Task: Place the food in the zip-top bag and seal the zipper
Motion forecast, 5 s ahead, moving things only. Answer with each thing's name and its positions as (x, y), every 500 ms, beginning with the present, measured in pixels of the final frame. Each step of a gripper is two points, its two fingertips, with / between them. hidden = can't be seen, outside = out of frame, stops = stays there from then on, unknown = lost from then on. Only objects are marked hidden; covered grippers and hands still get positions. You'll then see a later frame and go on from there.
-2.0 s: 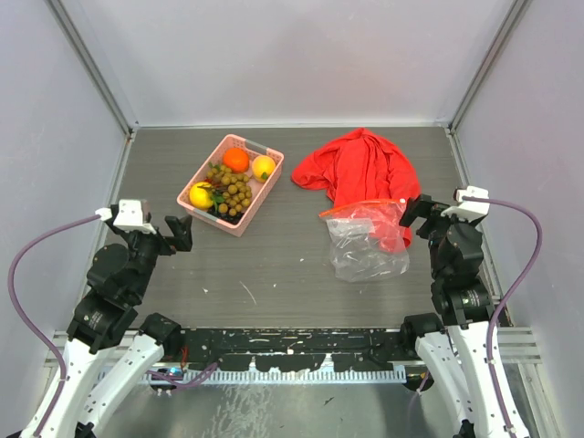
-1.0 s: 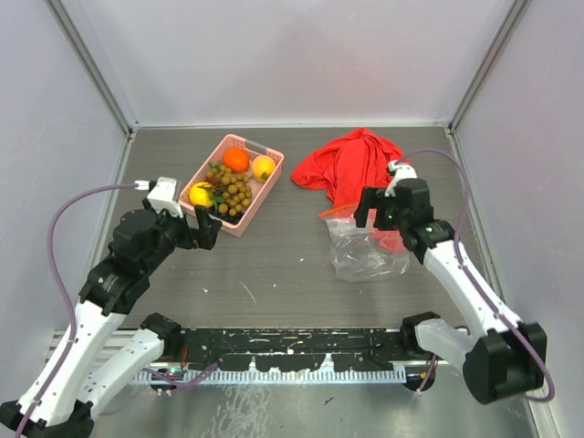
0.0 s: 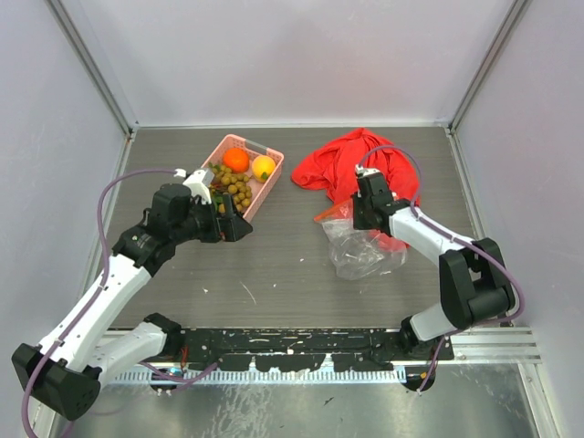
clear zip-top bag with orange zipper: (363, 237) (345, 237) (323, 240) (314, 239) (310, 239) (306, 239) (297, 230) (300, 209) (307, 213) (313, 213) (314, 220)
robot's left gripper: (224, 228)/(252, 227) (239, 228)/(264, 226) (239, 222)/(262, 217) (252, 224)/(267, 217) (267, 231)/(277, 225) (277, 232)/(278, 232) (277, 224)/(278, 224) (288, 206)/(289, 207) (294, 206)/(295, 207) (296, 208)/(297, 209) (297, 210)/(309, 218)
robot's right gripper: (357, 223)/(358, 223) (342, 222)/(342, 222) (318, 226)/(319, 226) (312, 232)/(312, 232) (307, 233)/(307, 232) (307, 236)/(307, 236) (307, 230)/(323, 220) (309, 202)/(336, 197) (309, 206)/(334, 210) (320, 220)/(332, 223) (326, 212)/(327, 212)

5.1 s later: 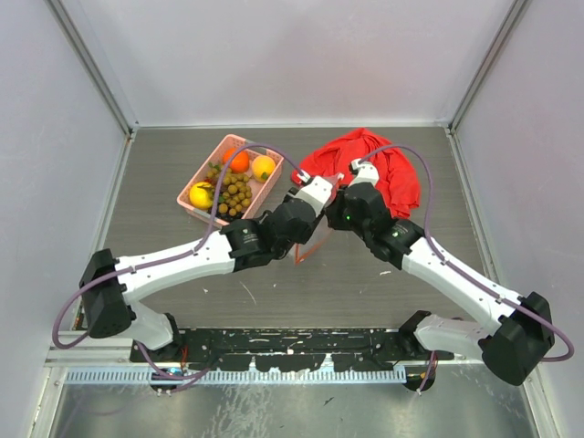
clear zip-top bag with orange zipper: (314, 222) (312, 222) (313, 219) (314, 223) (311, 228) (308, 232) (302, 225) (304, 225) (314, 222) (328, 226) (331, 229)
robot's left gripper: (298, 211)/(311, 219) (303, 216)/(304, 217) (305, 216)/(306, 216) (289, 210)/(290, 211) (287, 218)/(288, 219) (288, 223)/(289, 222) (284, 222)/(285, 222) (279, 223)/(280, 223) (283, 222)/(284, 222) (303, 230)/(307, 229) (289, 233)/(303, 229)
robot's right gripper: (326, 211)/(327, 211) (322, 212)/(330, 212) (320, 215)/(334, 217) (342, 221)/(345, 221) (340, 216)/(349, 214) (319, 217)/(340, 214) (305, 221)/(330, 217) (323, 219)/(325, 219) (345, 207)/(346, 207) (357, 210)/(357, 209) (352, 214)/(352, 213)

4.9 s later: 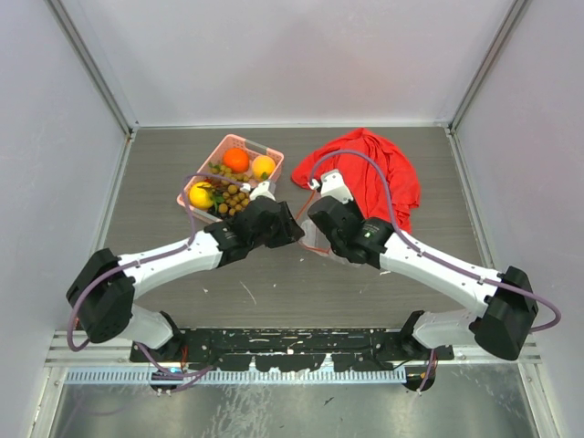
robot's left gripper: (291, 235)/(303, 232) (298, 218)/(311, 216) (304, 219)/(305, 219) (300, 224)/(301, 223) (298, 228)/(299, 228) (284, 223)/(297, 220) (239, 199)/(265, 192) (240, 178)/(268, 169) (246, 167)/(273, 162) (248, 175)/(274, 170) (251, 177)/(273, 173)
robot's right gripper: (354, 213)/(354, 212) (345, 216)/(345, 216) (344, 218)/(346, 217) (350, 224)/(352, 224) (357, 218)/(358, 217) (357, 222)/(358, 222) (358, 221)/(359, 221) (356, 220)/(357, 220) (356, 221)/(356, 221) (354, 223)/(354, 223) (353, 226)/(353, 226)

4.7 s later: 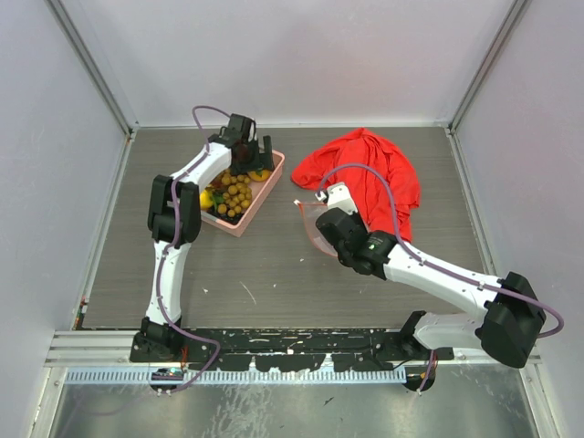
clear zip-top bag with orange zipper: (328, 227) (326, 229) (325, 229) (322, 228) (320, 228) stops
yellow-orange round fruit: (259, 170) (256, 165) (253, 166) (258, 181) (276, 198) (293, 207) (301, 212) (310, 219) (329, 238) stops
robot's left gripper: (249, 174)/(274, 170) (249, 174)/(271, 170) (244, 174)/(267, 168) (245, 189)/(267, 181) (273, 213)/(294, 212) (288, 215)/(309, 217) (289, 225)/(313, 226) (290, 225)/(319, 230) (285, 226)/(316, 231) (271, 224)/(301, 227) (281, 235)/(294, 235)
robot's right gripper: (354, 224)/(354, 224) (352, 226)/(353, 226) (351, 225)/(351, 224) (345, 225)/(345, 224) (338, 225)/(338, 225) (333, 227)/(333, 227) (330, 224)/(330, 224) (324, 225)/(324, 225) stops

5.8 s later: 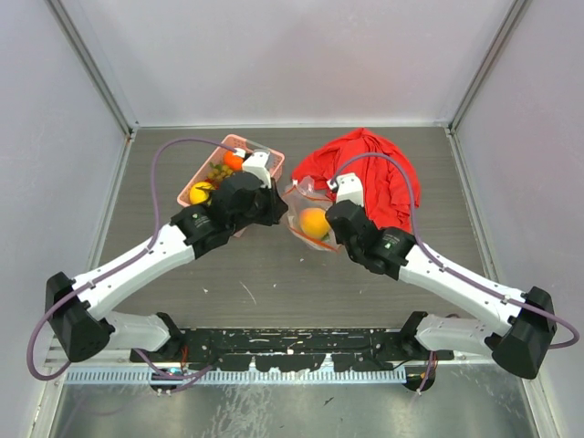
clear zip-top bag with orange zipper: (314, 216) (315, 220) (317, 223) (318, 219) (319, 218) (324, 222) (328, 225) stops
yellow-orange round fruit: (315, 223) (314, 226) (314, 227) (316, 222) (321, 222) (327, 229) (333, 235) (336, 236) (339, 237) (340, 238) hidden
robot's left gripper: (286, 206)/(287, 206) (294, 217)/(295, 217) (296, 218)/(298, 218) (297, 211)/(298, 211) (295, 214)/(296, 215) (294, 215)/(304, 217) (264, 205)/(290, 207) (199, 204)/(230, 195) (174, 207)/(196, 191) (177, 201)/(196, 189) (187, 197)/(208, 184)
robot's right gripper: (345, 220)/(345, 220) (340, 212)/(342, 211) (328, 211)/(341, 206) (336, 195)/(336, 195) (343, 197)/(343, 197) (344, 202)/(344, 202) (342, 208)/(342, 207) (340, 209)/(341, 209) stops

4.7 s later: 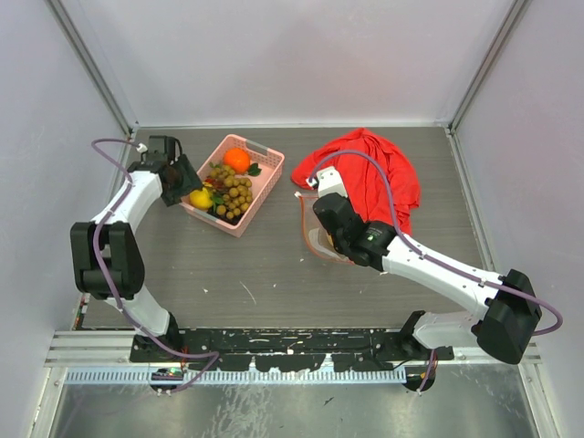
yellow-orange round fruit: (340, 238) hidden hidden hidden hidden hidden hidden hidden (335, 239) (328, 240) (323, 241)
yellow lemon: (202, 197) (203, 196) (205, 194) (207, 192) (205, 191) (200, 192) (192, 189) (191, 184) (217, 186) (250, 198) (288, 215)
bunch of brownish-green grapes: (232, 191) (235, 187) (240, 183) (244, 181) (243, 180) (238, 184) (233, 188) stops
robot's left gripper: (182, 200)/(200, 189) (189, 199)/(211, 186) (193, 200)/(217, 187) (194, 198)/(219, 185) (195, 197)/(217, 186) (188, 196)/(211, 185) (179, 196)/(202, 186) (175, 189)/(200, 179) (200, 189)/(226, 181) (238, 204)/(261, 204) (277, 213)/(296, 226)
robot's right gripper: (336, 209)/(337, 209) (336, 210)/(336, 210) (335, 210)/(335, 210) (334, 210)/(335, 210) (333, 211)/(333, 211) (332, 212)/(333, 212) (333, 212)/(333, 212) (332, 212)/(332, 212) (330, 212)/(331, 212) (328, 212)/(328, 212) (324, 213)/(325, 213)

